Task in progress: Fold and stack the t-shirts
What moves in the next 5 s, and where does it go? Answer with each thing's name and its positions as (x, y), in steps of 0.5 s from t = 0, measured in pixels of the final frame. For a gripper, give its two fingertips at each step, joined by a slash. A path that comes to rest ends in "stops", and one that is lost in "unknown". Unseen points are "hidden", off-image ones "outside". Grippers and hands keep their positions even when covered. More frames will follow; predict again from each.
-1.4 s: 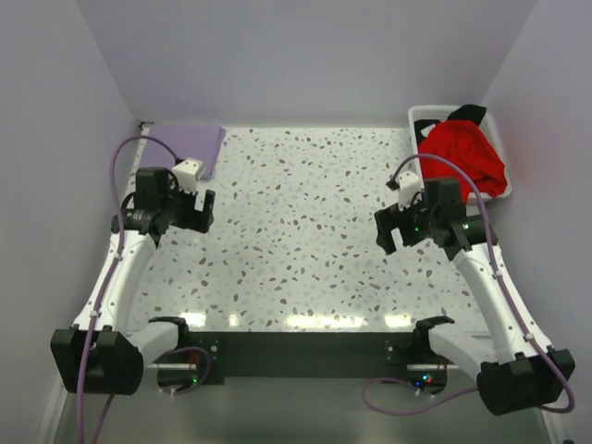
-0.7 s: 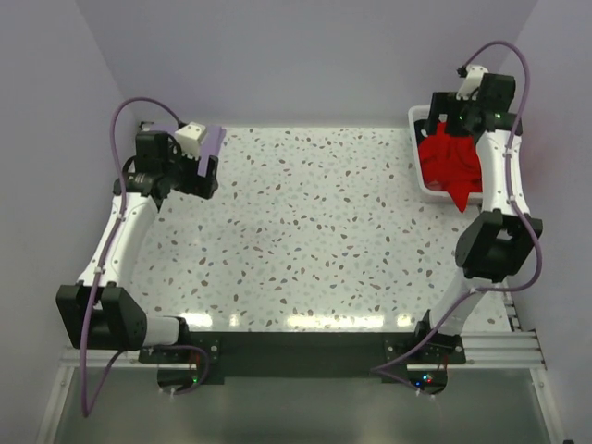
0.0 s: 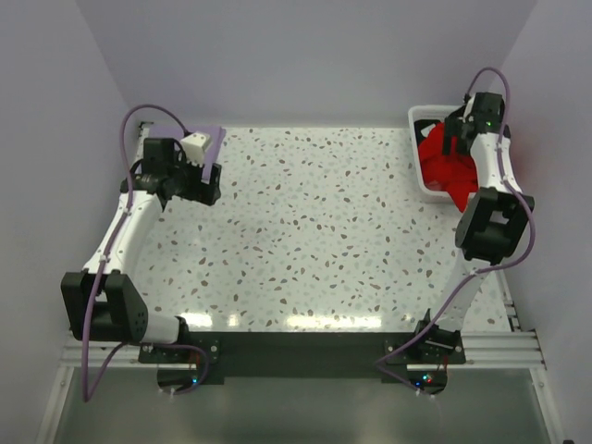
red t-shirt: (461, 159) (465, 141) (469, 122) (468, 95) (430, 94) (334, 210) (310, 239) (310, 239) (311, 219) (309, 200) (303, 212)
robot's left gripper: (190, 184)/(219, 194) (192, 185)/(220, 195) (192, 184)/(220, 195) (192, 177)/(221, 187) (197, 166)/(225, 178) (216, 186)/(236, 204) (266, 237)/(274, 257) (299, 259)/(304, 285) (281, 243)/(281, 243) (219, 171)/(219, 171) (196, 165)/(196, 165)
robot's right gripper: (450, 153)/(483, 153) (467, 162)/(467, 162) (491, 109)/(492, 109) (510, 32)/(510, 32) (424, 50)/(428, 49) (367, 189)/(392, 177) (365, 240)/(380, 233) (354, 247)/(366, 244) (357, 237)/(357, 237) (379, 156)/(379, 156) (392, 152)/(392, 152)

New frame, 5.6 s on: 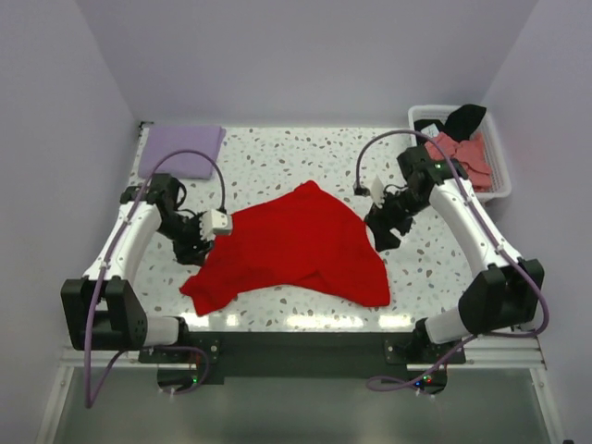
red t-shirt: (292, 252) (292, 252) (292, 252) (292, 246) (292, 216) (292, 237) (292, 241) (292, 241) (292, 241) (293, 239) (300, 229)
robot's left gripper: (203, 248)/(204, 263) (231, 194)/(240, 207) (219, 207)/(231, 219) (223, 214)/(231, 221) (223, 180)/(223, 180) (219, 259)/(221, 269) (208, 233)/(214, 244) (204, 216)/(213, 227) (203, 216)/(213, 227) (202, 218)/(212, 228) (193, 205)/(205, 216)
robot's right gripper: (377, 249)/(384, 230) (347, 201)/(360, 192) (315, 193)/(327, 185) (312, 194)/(312, 194) (339, 156)/(339, 156) (363, 252)/(367, 235) (351, 224)/(359, 217) (336, 217)/(346, 216) (332, 214)/(337, 214) (329, 214)/(329, 214) (363, 185)/(363, 185)

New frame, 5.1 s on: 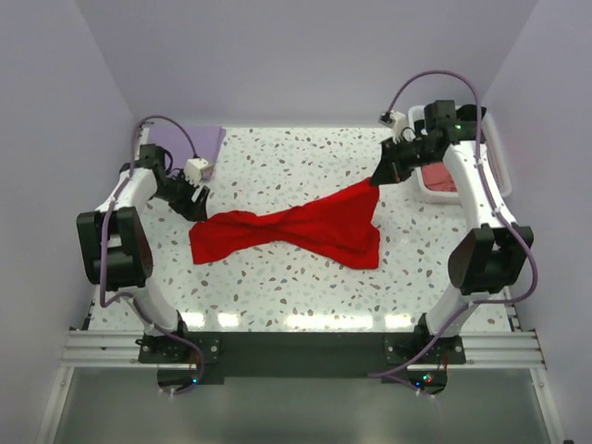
red t-shirt: (302, 228) (300, 227) (285, 228) (289, 243) (289, 243) (289, 243) (288, 243) (285, 241) (285, 203) (306, 154) (326, 155)
robot's left gripper: (193, 207)/(206, 218) (210, 217)/(210, 217) (192, 239)/(198, 261) (197, 234)/(203, 247) (208, 219)/(215, 226) (211, 234)/(219, 240) (220, 239)/(222, 241) (210, 219)/(210, 219) (189, 163)/(189, 163) (154, 95)/(154, 95) (78, 106)/(78, 106)
robot's right gripper: (369, 183)/(369, 183) (370, 182)/(370, 181) (391, 224)/(391, 224) (392, 251)/(392, 251) (391, 250)/(391, 250) (390, 247)/(390, 247) (391, 247)/(391, 247) (387, 231)/(388, 231) (384, 157)/(384, 157) (434, 63)/(434, 63) outside

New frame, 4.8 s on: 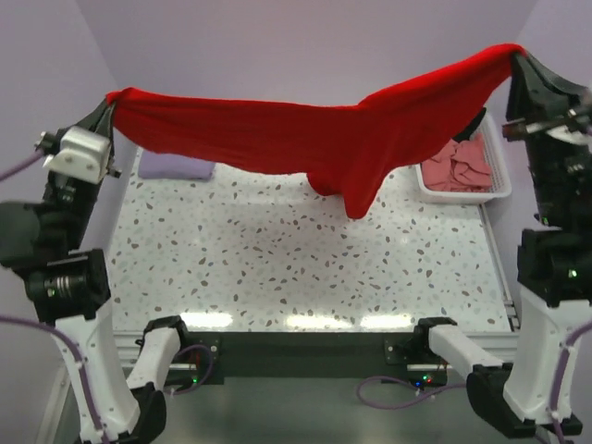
red t-shirt: (333, 131) (315, 194) (289, 250) (286, 260) (285, 250) (285, 251) (284, 264) (283, 270) stops
robot's left gripper: (109, 96)/(109, 96) (55, 92)/(55, 92) (159, 151)/(159, 151) (204, 173)/(204, 173) (200, 156)/(200, 156) (203, 166)/(203, 166) (188, 177)/(188, 177) (186, 200)/(188, 210) (192, 195)/(196, 205) (196, 212)/(198, 218) (191, 214)/(194, 223)
robot's right gripper: (521, 46)/(521, 46) outside (400, 106)/(400, 106) (354, 141)/(354, 141) (350, 128)/(350, 128) (352, 143)/(352, 143) (360, 180)/(360, 180) (347, 244)/(355, 218) (343, 213)/(350, 202) (347, 213)/(354, 207) (350, 226)/(357, 219)

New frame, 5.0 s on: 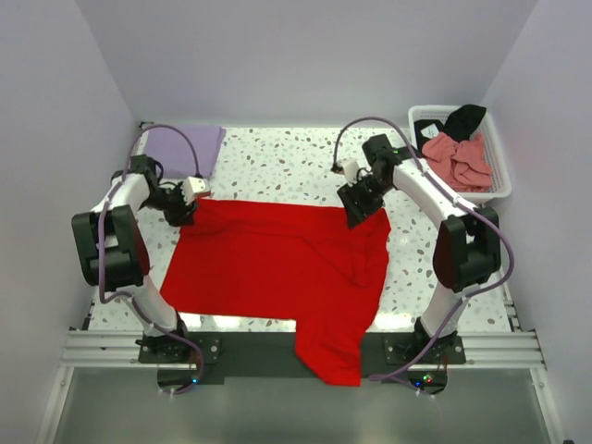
red t-shirt: (283, 270) (283, 270) (283, 270) (283, 270) (283, 270) (283, 270) (283, 270) (283, 270) (283, 268) (281, 240) (281, 240)
robot's left gripper: (192, 214)/(195, 223) (196, 216)/(200, 227) (197, 215)/(201, 226) (200, 215)/(203, 226) (204, 216)/(207, 226) (214, 219)/(216, 228) (214, 219)/(216, 229) (208, 202)/(213, 210) (200, 208)/(204, 211) (195, 187)/(203, 190) (280, 222)/(282, 236)
robot's right gripper: (349, 228)/(357, 221) (342, 242)/(349, 236) (340, 244)/(345, 240) (345, 248)/(350, 243) (344, 247)/(344, 247) (349, 247)/(349, 247) (348, 261)/(348, 261) (345, 241)/(349, 236) (360, 225)/(365, 221) (344, 186)/(356, 178) (381, 209)/(394, 206)

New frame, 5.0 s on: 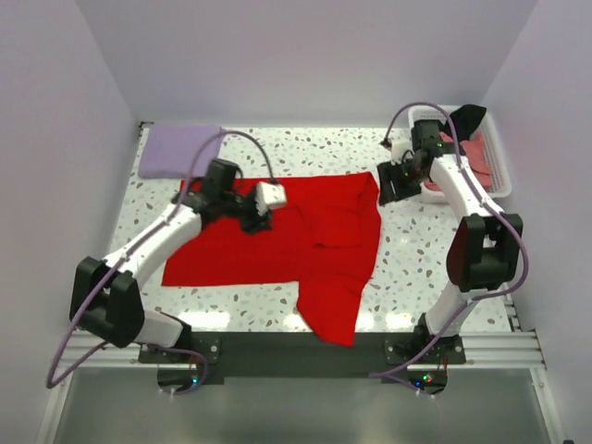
red t-shirt: (281, 240) (281, 240) (280, 238) (267, 226) (263, 224) (263, 224) (263, 224) (264, 224) (280, 231) (290, 236) (290, 236)
robot's left gripper: (269, 213)/(272, 227) (347, 308)/(341, 324) (354, 311)/(354, 311) (304, 212)/(304, 212) (278, 241)/(278, 241) (277, 239)/(277, 239) (277, 239)/(277, 239) (281, 241)/(281, 241) (334, 297)/(334, 297) (327, 279)/(326, 286) (253, 216)/(257, 220)
robot's right gripper: (380, 204)/(393, 200) (396, 228)/(409, 228) (396, 228)/(410, 228) (391, 224)/(403, 225) (373, 222)/(385, 223) (358, 224)/(369, 226) (347, 228)/(356, 232) (363, 223)/(363, 223) (385, 222)/(385, 222) (400, 234)/(409, 232) (380, 228)/(386, 226)

